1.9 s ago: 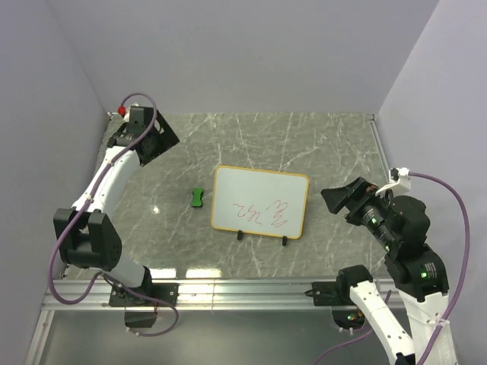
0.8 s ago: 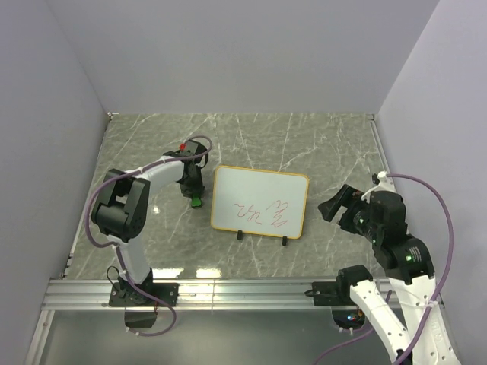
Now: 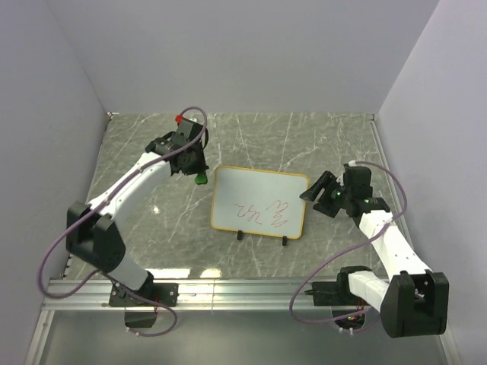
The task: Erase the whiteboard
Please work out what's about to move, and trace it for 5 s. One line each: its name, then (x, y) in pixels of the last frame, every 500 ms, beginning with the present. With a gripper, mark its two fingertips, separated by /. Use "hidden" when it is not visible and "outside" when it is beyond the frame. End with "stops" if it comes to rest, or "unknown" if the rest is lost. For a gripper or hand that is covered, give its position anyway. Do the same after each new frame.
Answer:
green eraser: (201, 175) (246, 203) (280, 222) (279, 231) (279, 232) (277, 232) (256, 218) (271, 211) (282, 212) (278, 210) (288, 200)
yellow-framed whiteboard: (259, 202) (259, 202) (259, 201) (261, 198) (262, 196) (265, 193) (273, 187) (277, 185) (279, 184) (280, 183) (285, 182)
robot's left gripper: (202, 171)/(203, 171) (250, 201)/(251, 201) (285, 218)/(286, 218) (284, 231)/(285, 231) (279, 222)/(280, 222) (280, 220)/(281, 220) (253, 210)/(254, 209) (257, 202)/(258, 202) (287, 206)/(288, 206) (270, 200)/(271, 199) (289, 194)/(290, 194)
robot's right gripper: (301, 195)/(314, 206) (299, 201)/(304, 205) (300, 207)/(303, 208) (300, 211)/(302, 212) (300, 214)/(301, 215) stops

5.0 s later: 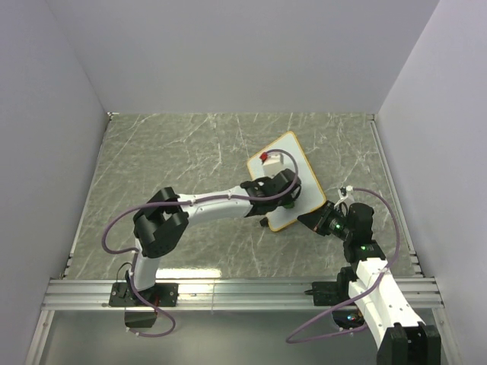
green eraser: (288, 200) (286, 193) (279, 185) (270, 183) (276, 193) (278, 169) (288, 169) (294, 170) (279, 164) (302, 160) (293, 159)
yellow-framed whiteboard: (285, 182) (286, 181) (288, 180) (292, 179) (294, 179) (297, 179) (299, 178) stops
robot's left gripper: (289, 194)/(290, 194) (303, 197)/(304, 197) (278, 178)/(279, 178) (270, 181)/(271, 180) (278, 191)/(279, 190) (278, 167)/(279, 166) (291, 165)/(292, 165) (296, 167)/(296, 167) (280, 162)/(281, 162) (302, 158)/(302, 158) (294, 156)/(295, 156)

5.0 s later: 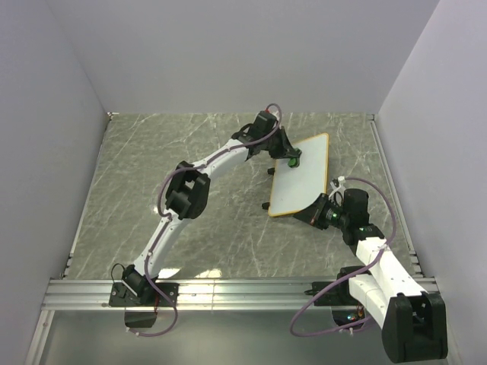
green eraser: (294, 159) (281, 161) (278, 188) (281, 202) (267, 169) (238, 186) (232, 192) (228, 201) stops
robot's left gripper: (296, 156)/(297, 156) (280, 159)/(281, 159) (280, 188)/(281, 188) (282, 201)/(283, 201) (266, 161)/(266, 161) (237, 184)/(238, 183) (229, 186)/(231, 186) (207, 205)/(232, 201) (214, 186)/(240, 180) (209, 143)/(237, 137) (210, 148)/(238, 145)
robot's right gripper: (295, 215)/(296, 215) (294, 214)/(294, 215) (292, 215)/(293, 215) (294, 215)/(294, 215) (294, 215)/(294, 216) (290, 212)/(298, 215) (290, 211)/(305, 217) (306, 209)/(325, 212) (319, 212)/(341, 215) (331, 210)/(354, 217) (332, 213)/(356, 218)

